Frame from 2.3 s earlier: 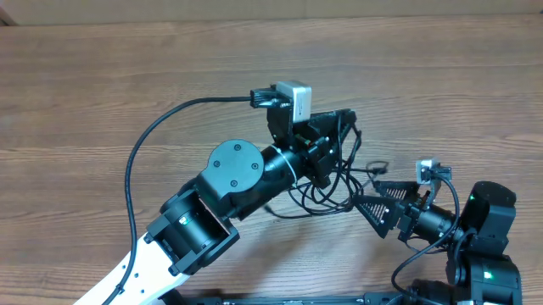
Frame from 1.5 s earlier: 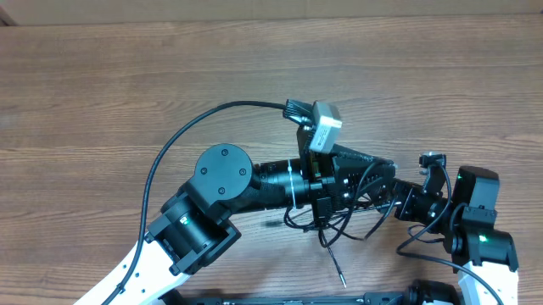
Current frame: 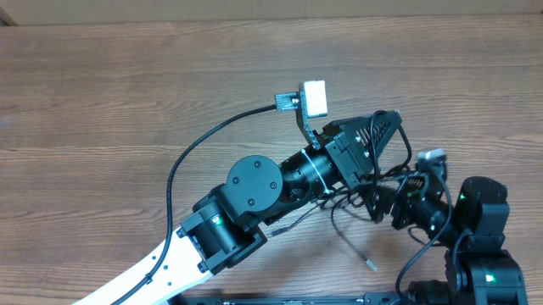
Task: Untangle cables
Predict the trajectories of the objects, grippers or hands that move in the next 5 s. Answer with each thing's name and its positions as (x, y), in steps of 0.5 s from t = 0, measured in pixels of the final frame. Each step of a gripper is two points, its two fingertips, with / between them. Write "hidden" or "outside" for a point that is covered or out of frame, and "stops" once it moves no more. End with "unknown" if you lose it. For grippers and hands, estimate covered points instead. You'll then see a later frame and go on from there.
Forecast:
black cable with silver plugs: (361, 199) (395, 174) (344, 165) (293, 180) (264, 189) (266, 192) (267, 193) (267, 193) (269, 193) (295, 203) (327, 216)
thin black cable: (365, 186) (397, 169) (339, 163) (310, 179) (293, 188) (293, 187) (293, 186) (293, 186) (295, 185) (310, 182) (329, 178)
black cable with thick USB plug: (373, 174) (395, 161) (301, 159) (269, 168) (249, 174) (247, 174) (246, 174) (246, 174) (249, 170) (282, 169) (322, 169)
robot's left gripper: (397, 117)/(398, 117) (414, 128)/(414, 128) (266, 104)/(266, 104) (215, 89)/(216, 89) (224, 113)/(240, 108) (184, 169)/(231, 154) (185, 198)/(225, 182) (213, 216)/(239, 203) (232, 209)/(232, 209) (273, 144)/(273, 144) (313, 138)/(313, 138)
robot's right gripper: (359, 181)/(393, 171) (400, 146)/(438, 164) (394, 154)/(430, 173) (389, 173)/(426, 192) (422, 131)/(471, 144) (409, 142)/(455, 153) (406, 139)/(451, 153) (402, 139)/(447, 152) (401, 141)/(447, 153) (389, 157)/(433, 161) (377, 166)/(418, 158)

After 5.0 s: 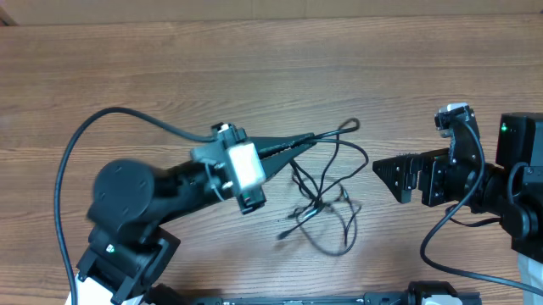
black cable with silver plugs: (327, 216) (307, 247) (305, 243) (305, 243) (305, 243) (304, 240) (335, 150) (341, 122) (337, 130) stops
thin black cable: (329, 178) (310, 127) (231, 148) (228, 146) stops
black cable with thick USB plug: (322, 169) (293, 140) (233, 155) stops
robot's left gripper: (313, 138)/(313, 138) (253, 66)/(254, 67) (213, 102)/(259, 115) (269, 195)/(297, 226) (289, 242)/(290, 284) (294, 249)/(294, 249) (369, 74)/(369, 74) (295, 62)/(343, 93) (180, 98)/(233, 96) stops
robot's right gripper: (377, 166)/(418, 158) (373, 166)/(413, 161) (374, 165)/(414, 160) (395, 139)/(439, 152) (402, 139)/(449, 154) (403, 138)/(449, 153) (402, 141)/(449, 156) (400, 140)/(447, 155) (385, 131)/(425, 154) (338, 136)/(368, 161) (334, 155)/(357, 186)

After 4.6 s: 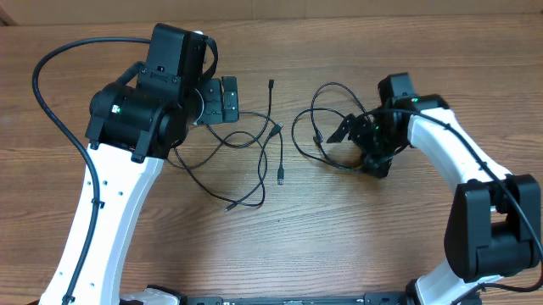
black cable with silver plugs: (337, 130) (335, 130) (348, 135) (414, 162) (480, 190) (533, 215) (531, 234) (530, 240) stops
robot's right gripper: (330, 143)/(359, 169) (336, 155)/(357, 183) (344, 143)/(357, 159) (351, 142)/(351, 142) (541, 129)/(541, 129) outside outside outside (404, 110)/(429, 123) (308, 131)/(335, 125) (254, 157)/(277, 141)

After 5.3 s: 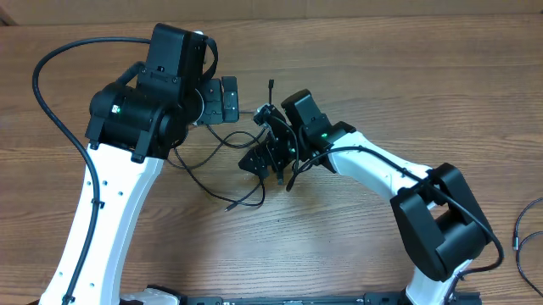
thin black cable: (227, 146) (227, 146) (227, 146) (225, 148) (231, 145) (266, 124) (331, 111) (404, 99) (467, 92) (488, 105) (488, 125)
black cable with thick USB plug: (233, 157) (233, 157) (233, 157) (232, 155) (231, 155) (231, 155) (246, 156) (265, 157) (280, 158) stops
robot's right gripper: (243, 163)/(266, 147) (245, 165)/(270, 153) (239, 160)/(264, 152) (239, 158)/(254, 154) (253, 159)/(253, 159) (295, 101)/(295, 101) (448, 22)/(448, 22) outside outside outside outside

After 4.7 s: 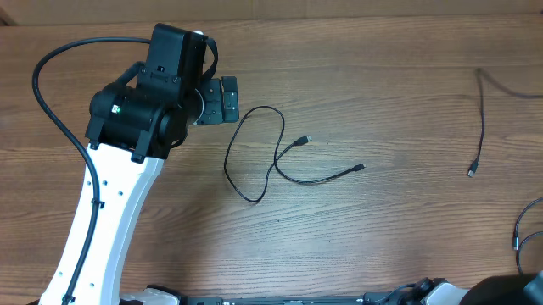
black cable with silver plugs: (530, 240) (530, 240) (530, 240) hidden (530, 240) (530, 240) (530, 240) (530, 242) (531, 247) (531, 252) (531, 252)
thin black cable: (496, 110) (482, 136) (475, 145) (470, 136) (470, 136) (470, 136) (470, 136) (479, 142) (501, 157) (523, 173) (526, 178)
robot's right gripper: outside outside outside (487, 81)/(520, 104) (434, 96)/(472, 111) (425, 122)/(463, 132) (429, 129)/(458, 137) (439, 134)/(465, 138) (478, 147)/(504, 157) (529, 177)/outside (541, 127)/outside

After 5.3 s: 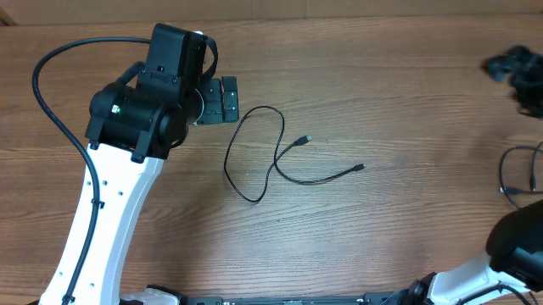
black cable with thick USB plug: (280, 158) (280, 158) (280, 158) (280, 158) (281, 158) (318, 142) (410, 132) (484, 123) stops
robot's right gripper: (484, 66)/(512, 92) (352, 108)/(391, 120) (276, 158)/(314, 161) (268, 175)/(306, 174) (272, 173)/(310, 171) (319, 144)/(356, 150) (460, 120)/(489, 146) (494, 122)/(511, 151) (513, 79)/(541, 104) (444, 109)/(491, 132) (444, 109)/(491, 132)

